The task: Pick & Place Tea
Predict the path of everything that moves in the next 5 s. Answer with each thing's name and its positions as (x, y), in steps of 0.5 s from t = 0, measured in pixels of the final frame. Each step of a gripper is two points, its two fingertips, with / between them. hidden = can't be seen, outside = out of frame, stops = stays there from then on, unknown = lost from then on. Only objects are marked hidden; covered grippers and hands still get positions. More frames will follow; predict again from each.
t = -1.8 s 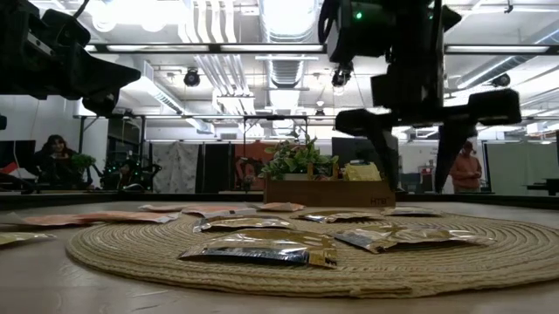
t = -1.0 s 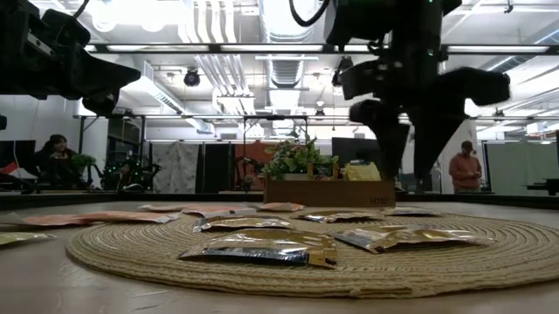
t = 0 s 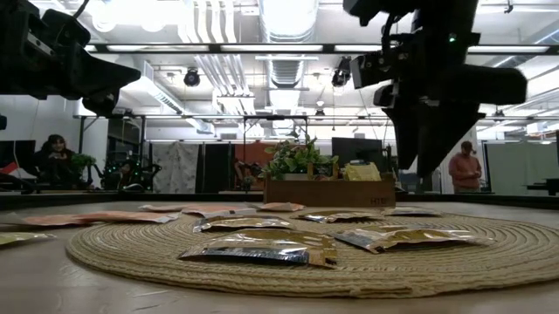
orange and black tea bag: (411, 212) (411, 212) (411, 212) (411, 212) (413, 213) (414, 206) (413, 194) (382, 153) (343, 104) (339, 96) (344, 108)
round woven placemat: (325, 248) (325, 248) (325, 248) (325, 248) (328, 249) (332, 248) (336, 246) stops
robot's right gripper: (421, 177)/(404, 169) (420, 197)/(400, 186) (428, 212)/(412, 198) (427, 212)/(411, 202) (417, 217)/(403, 210) (419, 219)/(411, 216) (415, 209)/(415, 209) (372, 104)/(372, 104) (328, 58)/(328, 58) (340, 83)/(340, 83) (348, 95)/(348, 95)

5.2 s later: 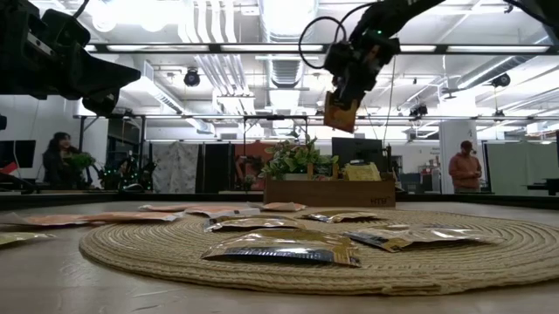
orange and black tea bag: (340, 113) (336, 122) (333, 132) (336, 141) (334, 154) (332, 157) (331, 160) (329, 166) (329, 175) stops
robot's right gripper: (340, 101)/(340, 101) (317, 108)/(317, 108) (336, 120)/(336, 120) (341, 128)/(341, 128) (339, 143)/(339, 143) (331, 143)/(331, 143) (333, 145)/(333, 145) (330, 152)/(330, 153) (330, 150)/(326, 155) (329, 124)/(325, 129) (335, 111)/(335, 111)

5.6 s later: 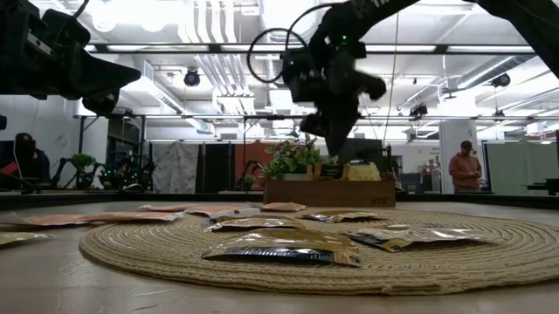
robot's right gripper: (333, 153)/(333, 153) (326, 172)/(326, 172) (327, 171)/(327, 171) (321, 131)/(321, 131) (311, 85)/(311, 85) (321, 79)/(314, 83) (341, 67)/(319, 76) (380, 148)/(343, 150) (368, 196)/(332, 193) (336, 180)/(305, 175) (352, 204)/(318, 196)

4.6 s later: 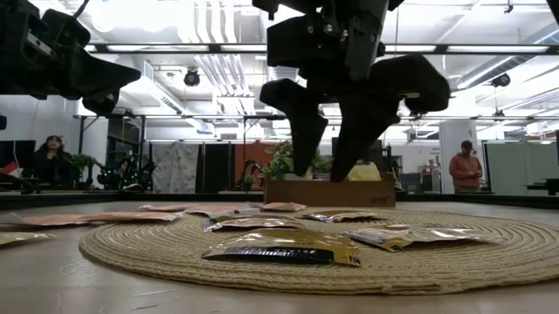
orange and black tea bag: (344, 216) (344, 216) (344, 216) (344, 216) (344, 216) (344, 216) (344, 216) (344, 216) (343, 215) (343, 215) (335, 192)
robot's right gripper: (332, 181)/(300, 175) (354, 209)/(319, 199) (353, 194)/(327, 187) (330, 168)/(331, 174) (319, 203)/(332, 205) (313, 191)/(331, 193) (317, 197)/(337, 199) (307, 196)/(330, 200) (305, 212)/(328, 214) (312, 214)/(334, 214) (324, 217)/(327, 217)

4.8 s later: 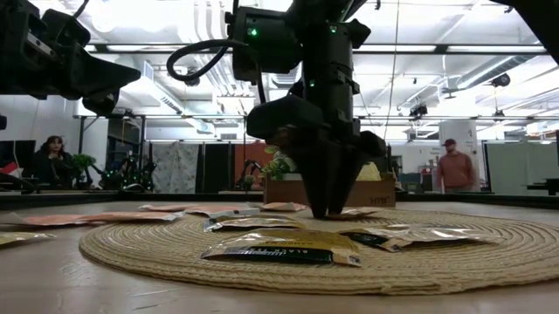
orange and black tea bag: (343, 215) (323, 158) (303, 102) (321, 79) (330, 86) (330, 98) (328, 110) (329, 129) (337, 146) (329, 146) (325, 143)
round woven placemat: (336, 246) (328, 245) (319, 244) stops
robot's right gripper: (321, 217)/(332, 217) (324, 203)/(325, 203) (299, 91)/(299, 91) (324, 63)/(324, 63) (332, 77)/(332, 77) (347, 87)/(347, 87) (337, 97)/(337, 97) (333, 120)/(333, 120) (345, 136)/(345, 136) (337, 137)/(337, 137) (328, 128)/(328, 128)

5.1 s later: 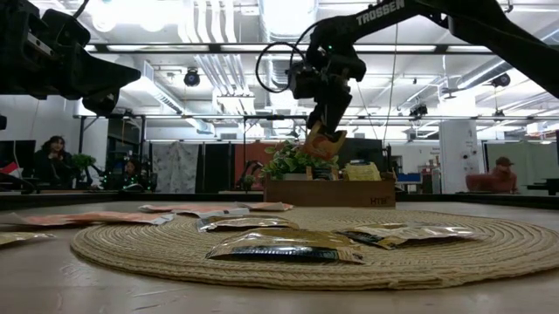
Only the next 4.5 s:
orange and black tea bag: (324, 142) (327, 155) (332, 167) (329, 172) stops
robot's right gripper: (330, 131)/(330, 131) (331, 144)/(331, 144) (337, 156)/(337, 156) (328, 161)/(328, 161) (330, 161)/(330, 161) (329, 165)/(328, 167) (318, 151)/(317, 154) (316, 133)/(315, 136) (315, 138)/(315, 141) (322, 127)/(322, 129)

